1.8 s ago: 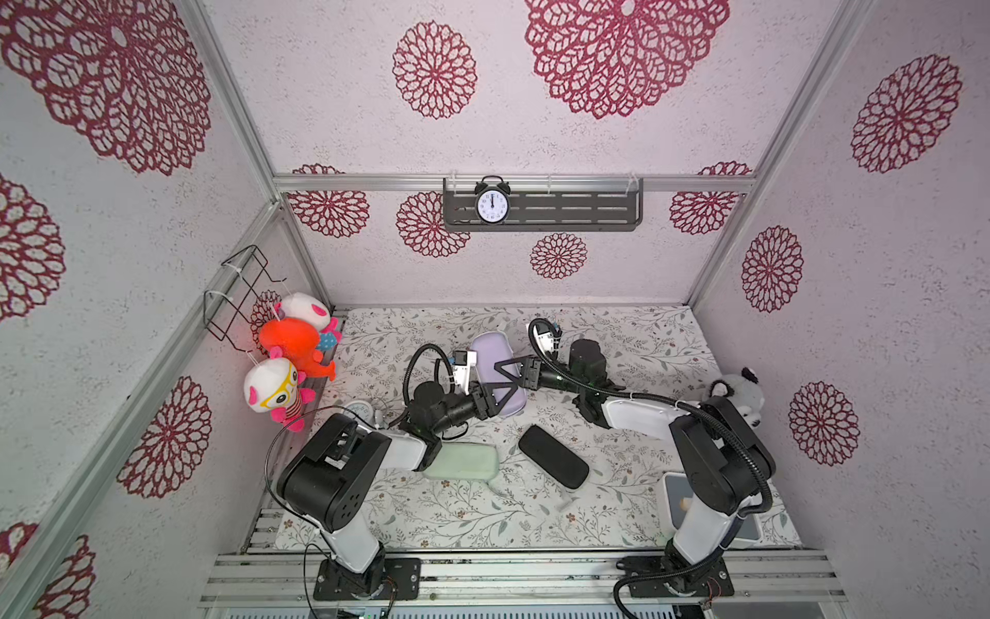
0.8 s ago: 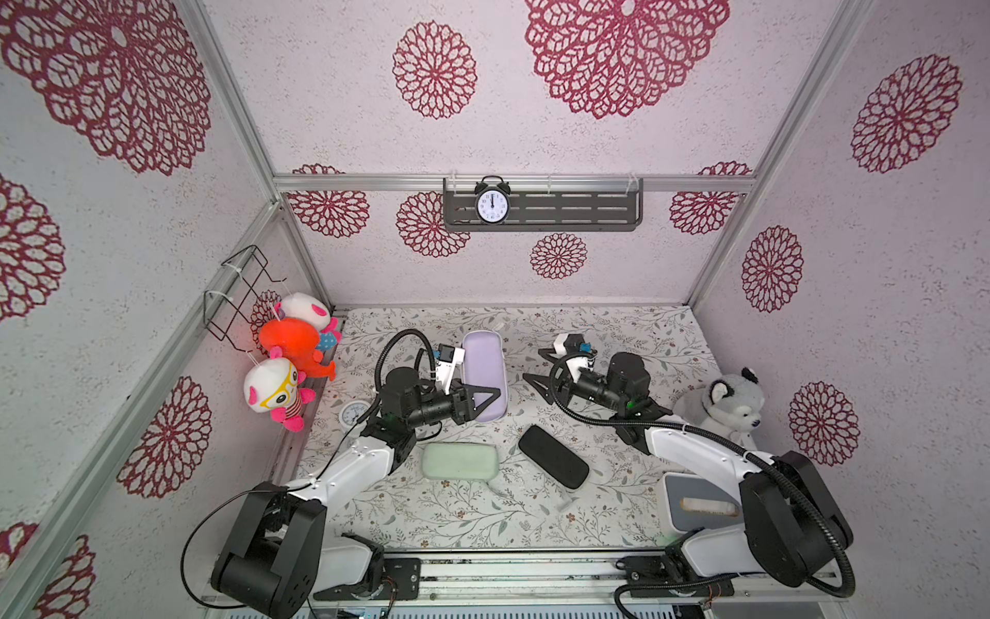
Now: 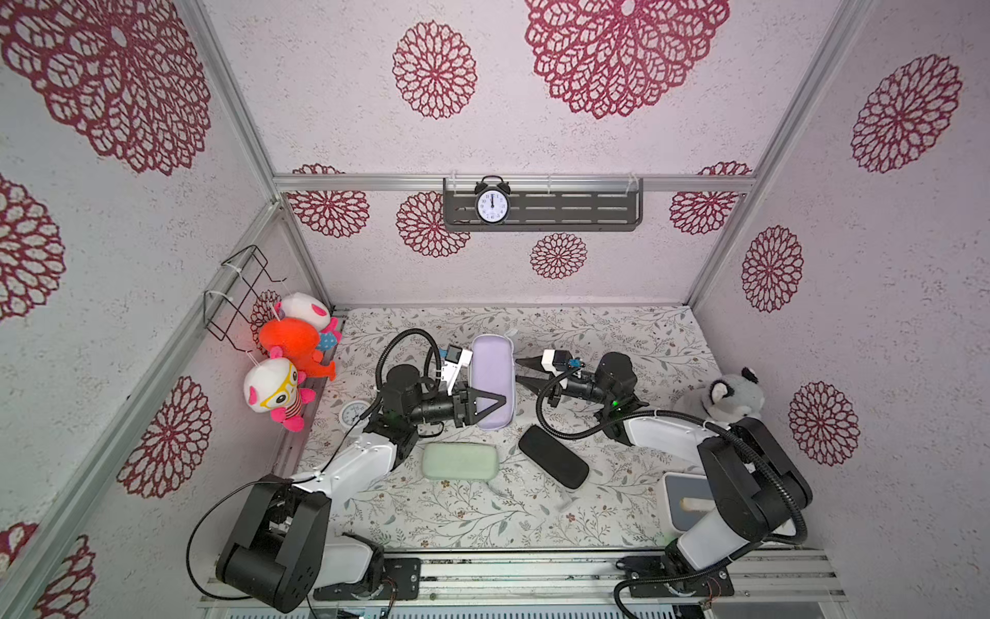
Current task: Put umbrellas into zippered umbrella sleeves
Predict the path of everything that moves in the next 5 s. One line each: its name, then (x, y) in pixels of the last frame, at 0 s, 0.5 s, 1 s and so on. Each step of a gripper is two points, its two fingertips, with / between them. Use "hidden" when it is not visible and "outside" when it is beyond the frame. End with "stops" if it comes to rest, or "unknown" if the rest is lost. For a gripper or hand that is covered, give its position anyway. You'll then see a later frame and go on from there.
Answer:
robot's left gripper: (501, 395)/(505, 400) (501, 395)/(505, 401) (501, 395)/(505, 400) (501, 395)/(505, 400) (500, 394)/(504, 399) (496, 392)/(500, 395) (496, 389)/(501, 390) (500, 384)/(506, 385) (492, 382)/(499, 381) (487, 394)/(496, 387) (473, 400)/(487, 387)
robot's right gripper: (512, 377)/(516, 362) (507, 378)/(511, 362) (508, 377)/(512, 362) (510, 369)/(510, 367) (510, 381)/(511, 380) (510, 404)/(510, 402) (509, 419)/(510, 418) (500, 426)/(500, 425) (488, 420)/(488, 419) (496, 422)/(496, 421) (498, 412)/(498, 411)

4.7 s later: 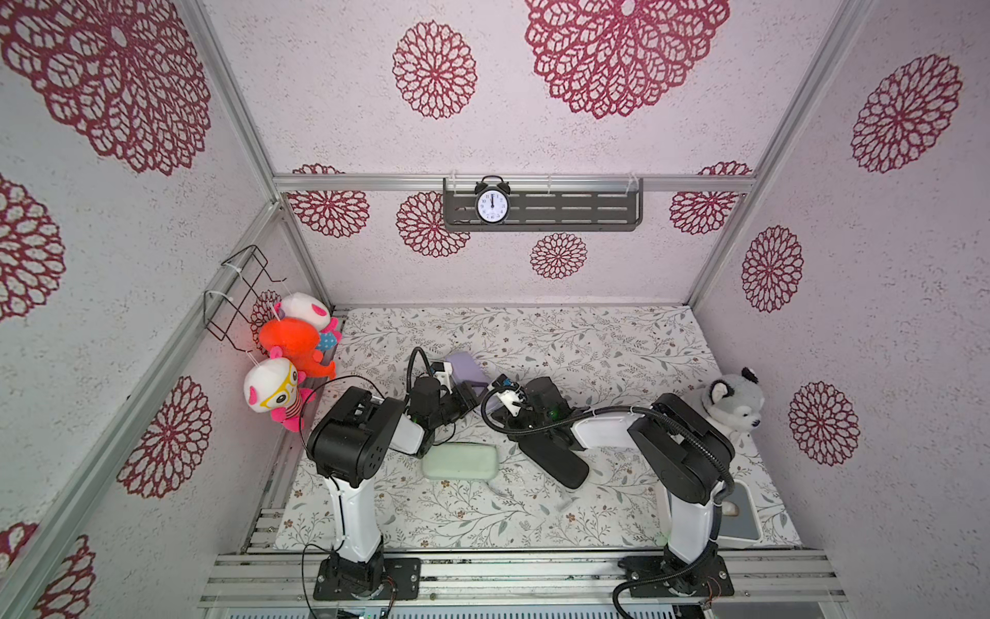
lavender zippered umbrella case: (473, 381) (473, 381) (472, 382) (473, 382) (478, 384) (476, 386) (474, 389) (476, 390) (480, 393) (485, 398) (485, 403)
robot's left gripper: (478, 394)/(487, 386) (467, 402)/(482, 388) (429, 409)/(451, 393) (430, 362)/(456, 354) (443, 375)/(460, 370) (442, 376)/(457, 371) (443, 376)/(455, 371) (437, 389)/(466, 382) (462, 363)/(489, 363) (471, 374)/(489, 371) (470, 373)/(490, 368)
robot's right gripper: (494, 415)/(494, 414) (498, 409)/(498, 408) (503, 398)/(504, 398) (505, 398)/(506, 397) (505, 401)/(506, 400) (497, 411)/(498, 410) (492, 416)/(493, 415) (507, 404)/(507, 403) (509, 405)/(510, 404) (506, 412)/(507, 412) (500, 419)/(500, 419)

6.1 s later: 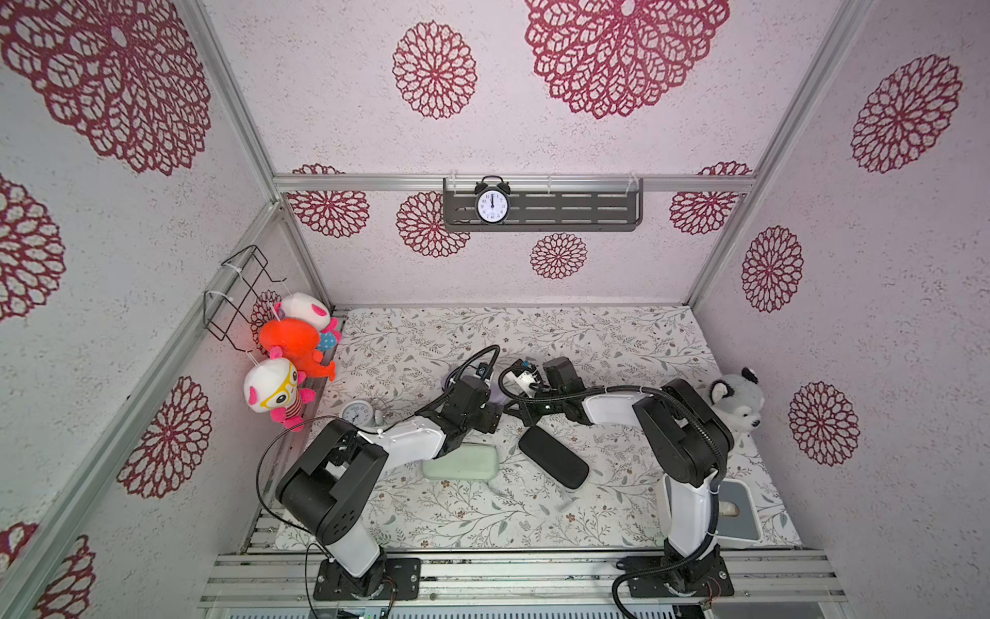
lavender zippered umbrella case: (483, 388) (483, 388) (485, 386) (489, 382) (492, 381) (501, 381) (503, 383) (506, 385) (499, 387) stops
robot's left gripper: (470, 396)/(499, 407) (476, 396)/(504, 411) (476, 396)/(499, 411) (481, 395)/(497, 406) (481, 391)/(496, 402) (469, 386)/(498, 401) (467, 336)/(498, 344) (477, 362)/(501, 366) (478, 367)/(494, 366) (479, 369)/(491, 368) (475, 377)/(487, 375)

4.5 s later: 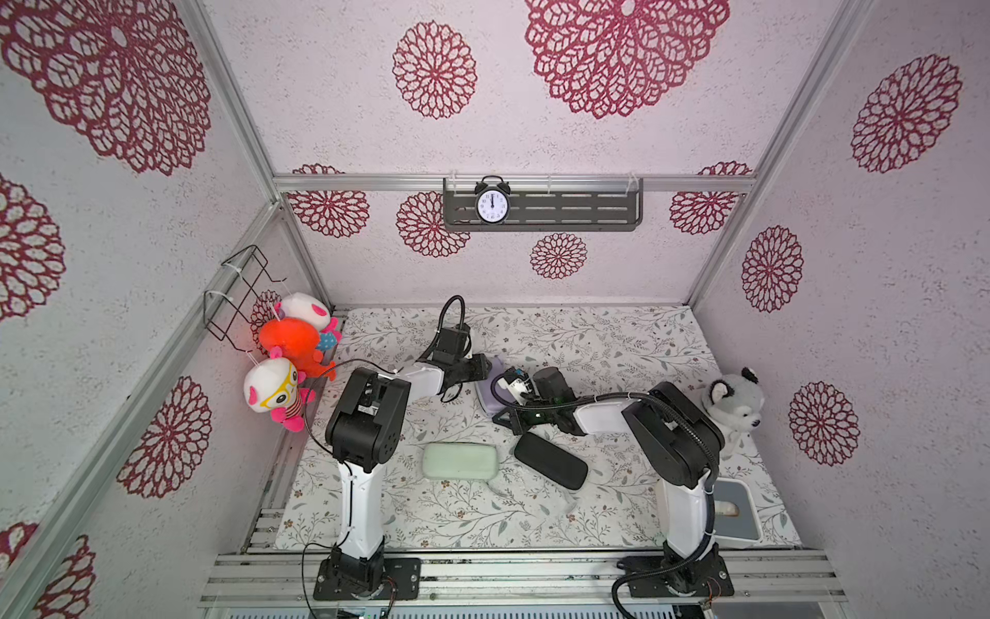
robot's left gripper: (479, 370)/(491, 368) (475, 377)/(487, 375) (476, 378)/(488, 375) (475, 382)/(488, 379) (476, 402)/(497, 407) (469, 358)/(498, 379) (495, 383)/(509, 416) (489, 378)/(504, 410) (493, 392)/(503, 424) (504, 388)/(511, 418) (510, 389)/(516, 415)
robot's right gripper: (494, 418)/(495, 418) (496, 427)/(497, 427) (501, 431)/(502, 431) (501, 430)/(502, 429) (504, 423)/(505, 423) (512, 419)/(513, 418) (519, 420)/(520, 419) stops

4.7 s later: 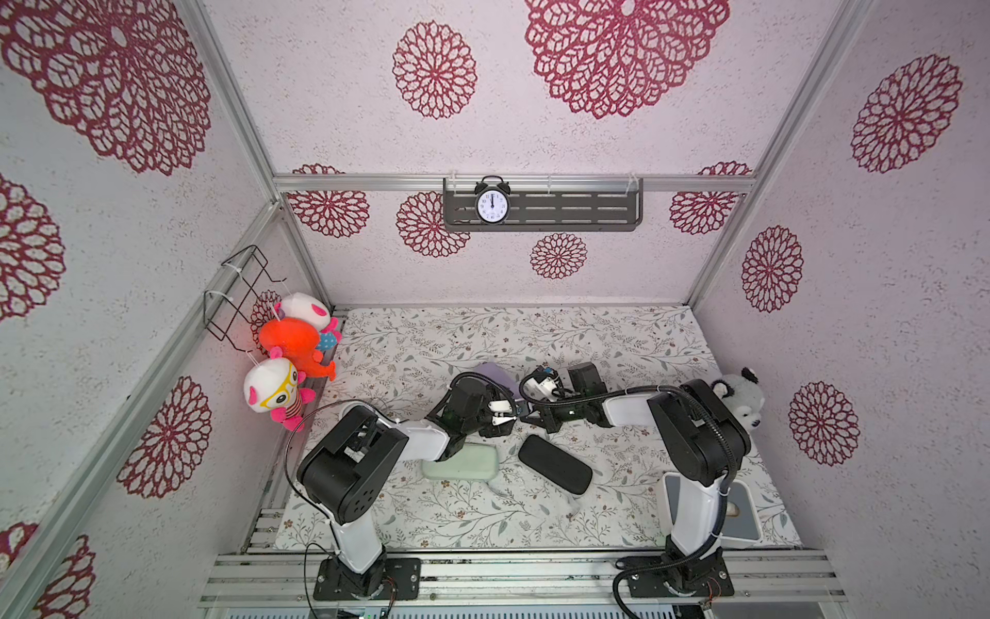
robot's left gripper: (507, 389)/(514, 417) (510, 392)/(515, 413) (510, 391)/(515, 410) (512, 389)/(518, 409) (488, 381)/(506, 413) (450, 315)/(482, 325) (465, 366)/(491, 369) (470, 372)/(484, 370) stops

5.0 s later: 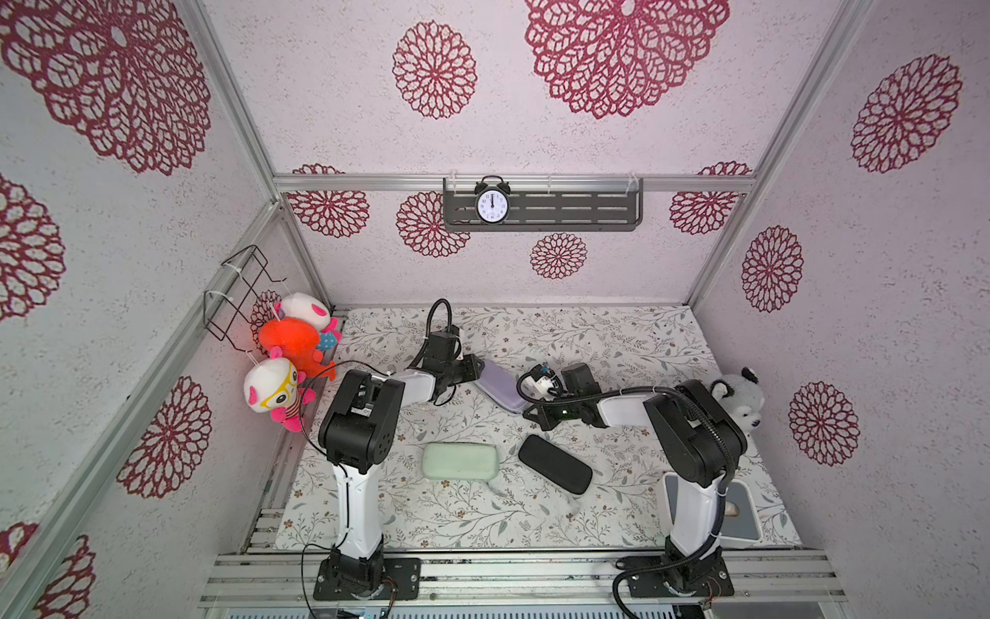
robot's left gripper: (474, 369)/(483, 366) (458, 377)/(484, 374) (497, 387)/(519, 414) (497, 380)/(514, 405) (504, 392)/(517, 420) (507, 386)/(517, 409) (506, 390)/(516, 414) (508, 390)/(516, 412) (510, 389)/(518, 411) (512, 381)/(522, 404) (508, 376)/(519, 400)

